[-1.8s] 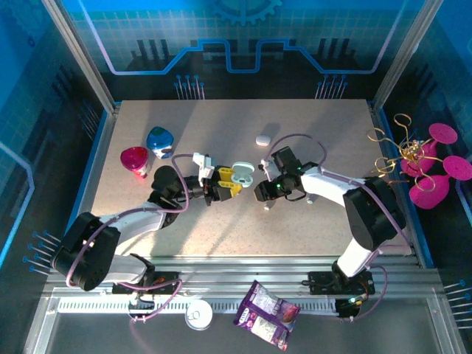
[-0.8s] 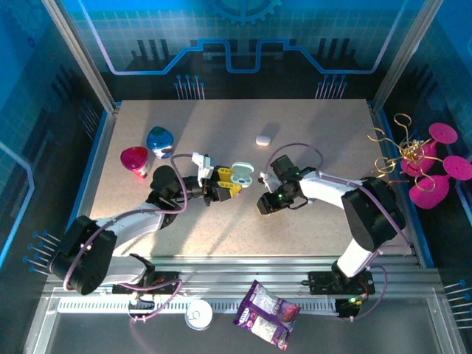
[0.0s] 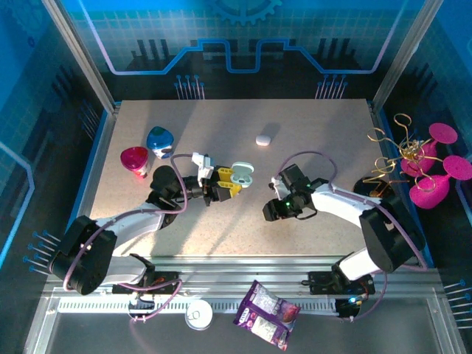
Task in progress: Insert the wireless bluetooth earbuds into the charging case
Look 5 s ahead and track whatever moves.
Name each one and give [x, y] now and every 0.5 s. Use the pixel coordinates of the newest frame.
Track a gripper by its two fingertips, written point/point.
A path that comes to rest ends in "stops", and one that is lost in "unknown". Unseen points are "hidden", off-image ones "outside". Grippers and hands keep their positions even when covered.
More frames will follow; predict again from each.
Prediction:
robot's right gripper: [267, 216]/[277, 214] [255, 224]/[264, 222] [247, 220]/[256, 218] [250, 210]/[260, 208] [253, 217]/[260, 215] [255, 218]/[259, 217] [254, 218]/[258, 217] [260, 212]/[263, 212] [264, 212]/[270, 212] stops

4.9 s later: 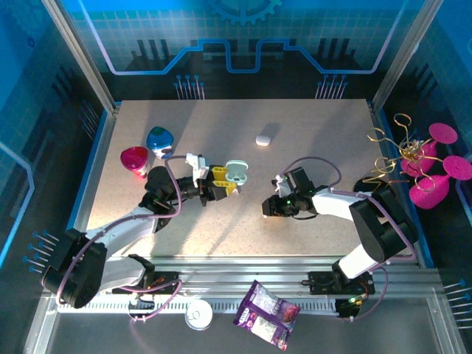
robot's right gripper: [263, 211]/[269, 211] [262, 213]/[267, 213] [263, 212]/[266, 213] [276, 199]/[278, 199] [297, 185]/[298, 185] [298, 182]/[299, 182] [283, 178]/[285, 178] [257, 175]/[259, 175] [245, 174]/[246, 173] [249, 172]/[250, 172] [244, 177]/[251, 172]

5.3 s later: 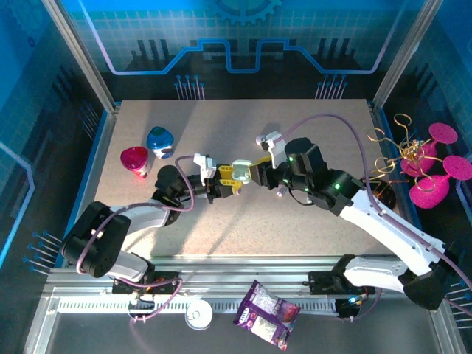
robot's right gripper: [251, 167]/[258, 163] [250, 170]/[255, 167] [258, 172]/[269, 167] [281, 167]/[294, 167] [298, 191]/[312, 194] [297, 191]/[308, 194] [284, 183]/[296, 183] [249, 179]/[257, 172] [245, 182]/[255, 169] stops

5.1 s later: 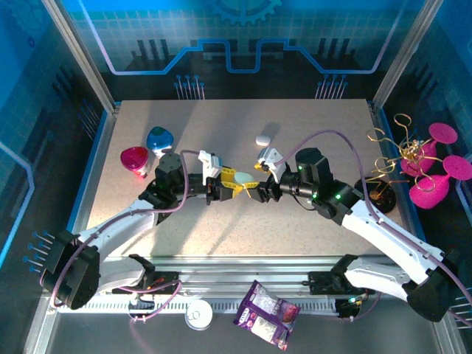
mint green charging case: [243, 179] [243, 178] [243, 177] [243, 166] stops
mint green earbud: hidden hidden [245, 181] [244, 171] [244, 169] [244, 169] [244, 169] [243, 170] [243, 171] [243, 172] hidden
robot's left gripper: [241, 178]/[242, 186] [240, 176]/[242, 184] [241, 180]/[242, 188] [240, 168]/[242, 176] stops
robot's right gripper: [246, 184]/[256, 168] [247, 182]/[256, 168] [253, 170]/[263, 158] [254, 169]/[266, 157] [251, 164]/[259, 161] [249, 166]/[254, 164] [245, 167]/[250, 165] [244, 169]/[249, 167] [246, 169]/[248, 168] [248, 163]/[250, 162] [240, 162]/[242, 161]

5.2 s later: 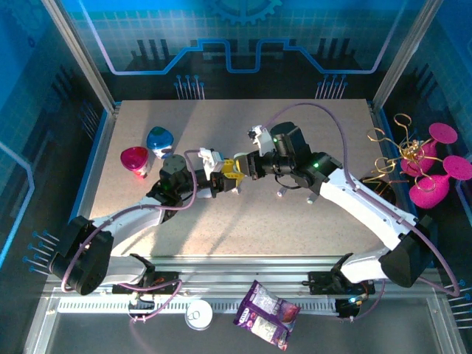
mint green earbud: [310, 201] [310, 201] [310, 201] [310, 201] [310, 201] hidden hidden hidden [299, 198] [299, 200] hidden
robot's right gripper: [238, 163]/[241, 162] [237, 165]/[240, 164] [240, 165]/[250, 160] [284, 167]/[297, 166] [298, 190]/[313, 193] [300, 199]/[313, 202] [299, 198]/[309, 200] [293, 198]/[302, 199] [291, 189]/[300, 190] [290, 192]/[299, 192] [293, 203]/[303, 204]

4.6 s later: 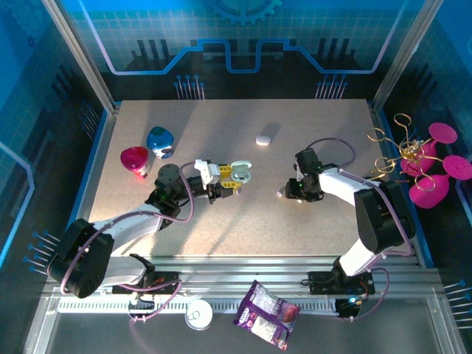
mint green earbud: [299, 201] hidden hidden [299, 210] [298, 211] [298, 212] [299, 212] [299, 213] [299, 214] hidden [250, 170]
robot's right gripper: [290, 194]/[299, 195] [294, 206]/[304, 206] [291, 203]/[302, 205] [286, 201]/[298, 201] [289, 205]/[301, 206] [292, 209]/[303, 209] [293, 206]/[300, 204] [295, 210]/[300, 209] [295, 210]/[298, 209] [270, 184]/[272, 184] [252, 165]/[252, 165]

